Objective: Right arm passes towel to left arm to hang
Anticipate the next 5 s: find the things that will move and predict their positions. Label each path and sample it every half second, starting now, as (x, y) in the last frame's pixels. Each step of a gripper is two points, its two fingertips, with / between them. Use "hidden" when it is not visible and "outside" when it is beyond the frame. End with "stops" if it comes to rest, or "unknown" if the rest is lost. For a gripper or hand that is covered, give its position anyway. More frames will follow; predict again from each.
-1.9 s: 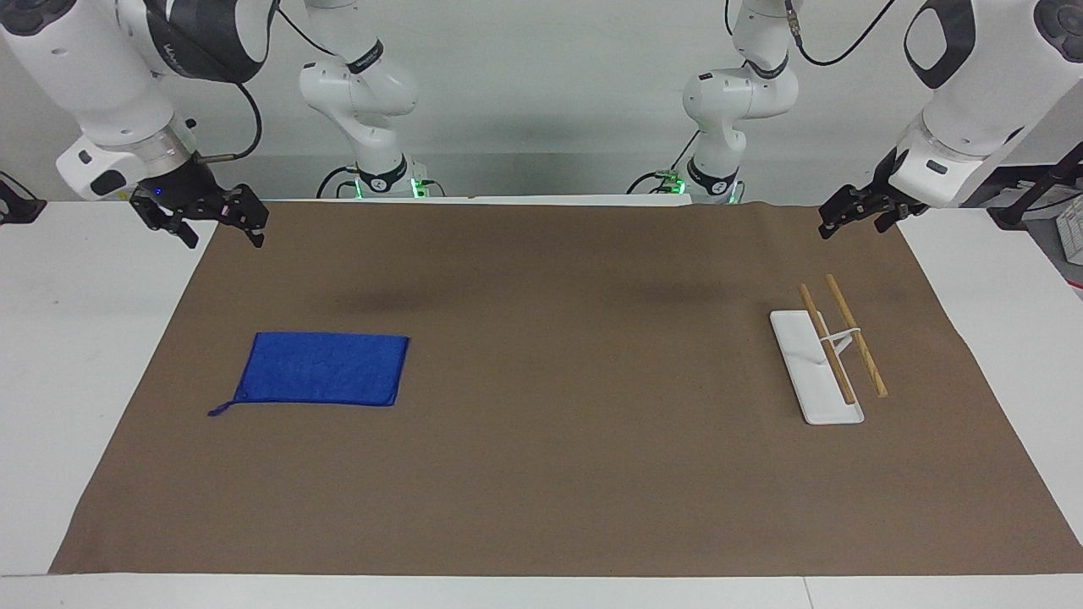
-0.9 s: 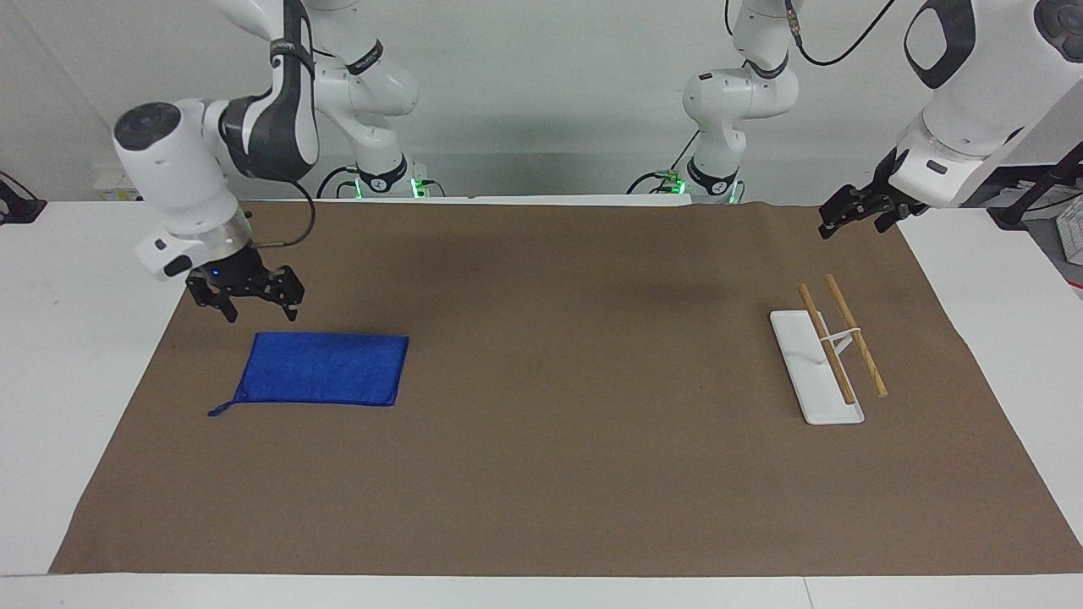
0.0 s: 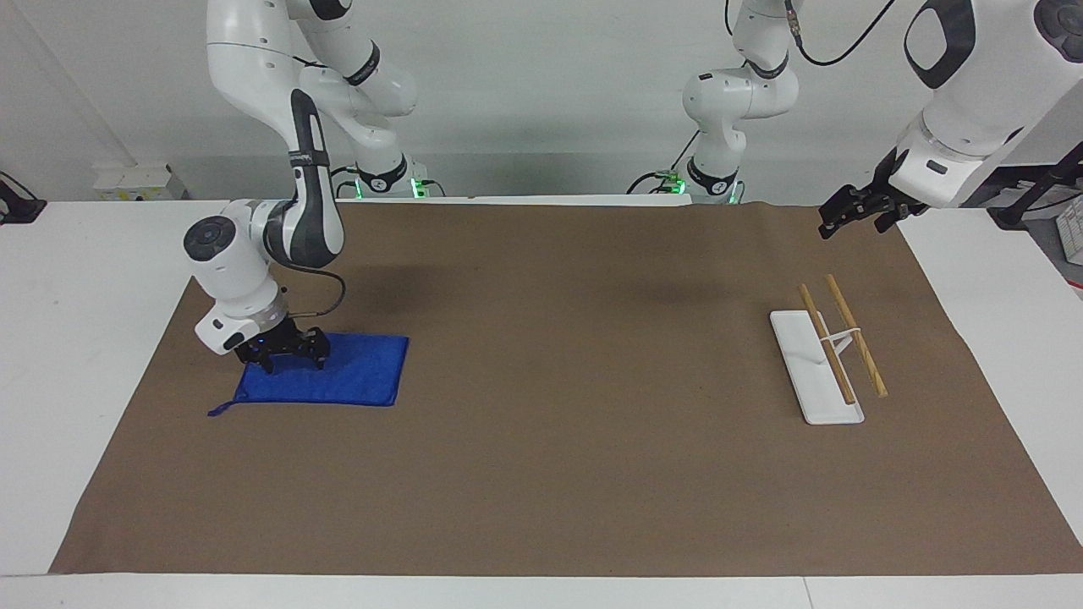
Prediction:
blue towel: (322, 369) (322, 369) (336, 366) (398, 345) (548, 292) (673, 257) (707, 238) (711, 234) (709, 233) (708, 233) (731, 263)
robot's left gripper: (827, 233)/(879, 227) (827, 233)/(879, 227) (827, 233)/(879, 227) (827, 233)/(879, 227) (815, 235)/(862, 225) (786, 275)/(784, 237) (774, 273)/(755, 230) (752, 269)/(739, 237) (739, 255)/(738, 254) stops
robot's right gripper: (273, 371)/(319, 367) (284, 372)/(314, 370) (311, 367)/(314, 367) (394, 322)/(396, 323) (540, 278)/(542, 279) (661, 241)/(662, 242) (693, 225)/(693, 227) (696, 222)/(696, 224) (696, 222)/(697, 224) (696, 222)/(697, 224) (688, 215)/(696, 233)

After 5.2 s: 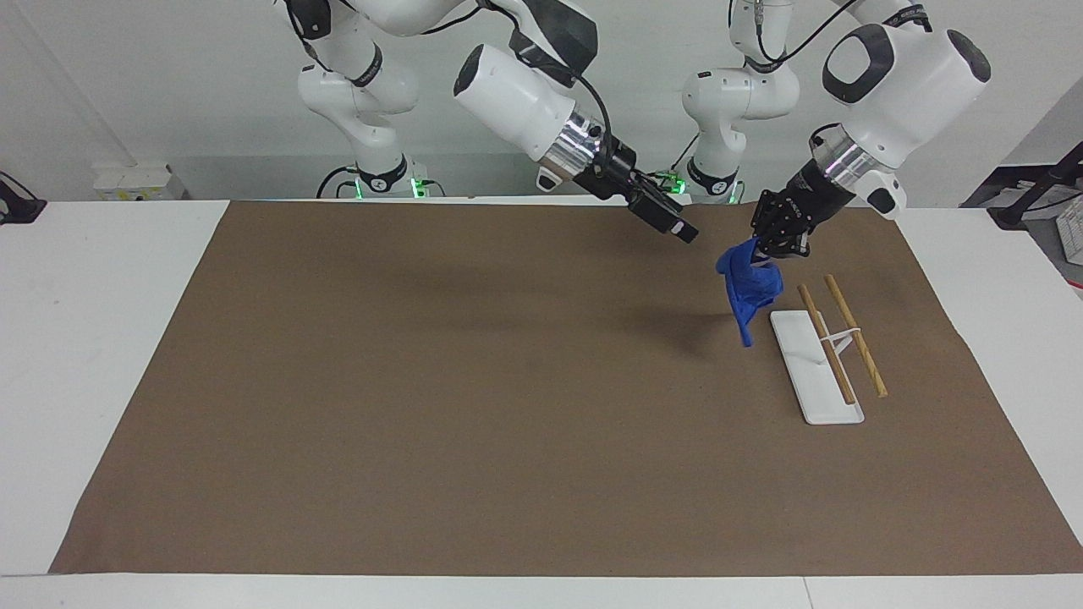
blue towel: (748, 283) (733, 306) (774, 302) (803, 319) (820, 341) (845, 345) (864, 354) (875, 354) (868, 358) (853, 366) (841, 374)
robot's left gripper: (746, 262)/(745, 261) (765, 273)/(765, 272) (802, 280)/(802, 280) (837, 301)/(837, 300) (857, 321)/(856, 321) (898, 326)/(897, 326) (939, 325)/(938, 325) (963, 326)/(962, 325) (939, 329)/(938, 328) (938, 324)/(937, 322) (931, 323)/(929, 315)
robot's right gripper: (677, 217)/(691, 238) (601, 277)/(634, 275) (447, 310)/(492, 304) (290, 284)/(345, 286) (236, 254)/(292, 257) (236, 253)/(292, 257) (230, 255)/(288, 259) stops

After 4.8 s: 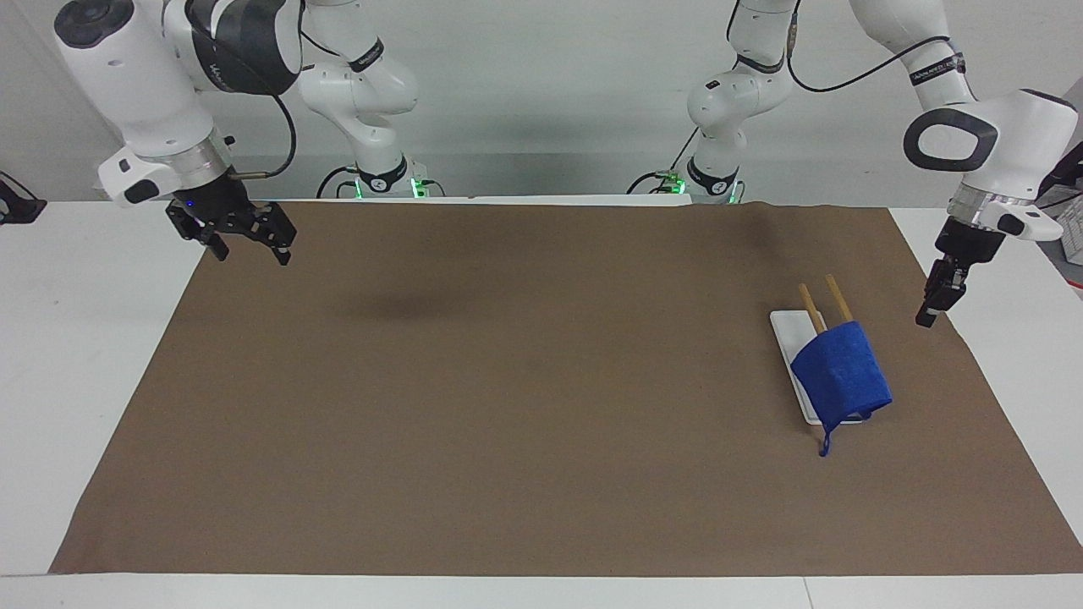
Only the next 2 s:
robot's left gripper: (928, 324)/(928, 320) (937, 318)/(938, 300) (911, 268)/(944, 246) (835, 220)/(886, 208) (829, 215)/(881, 207)

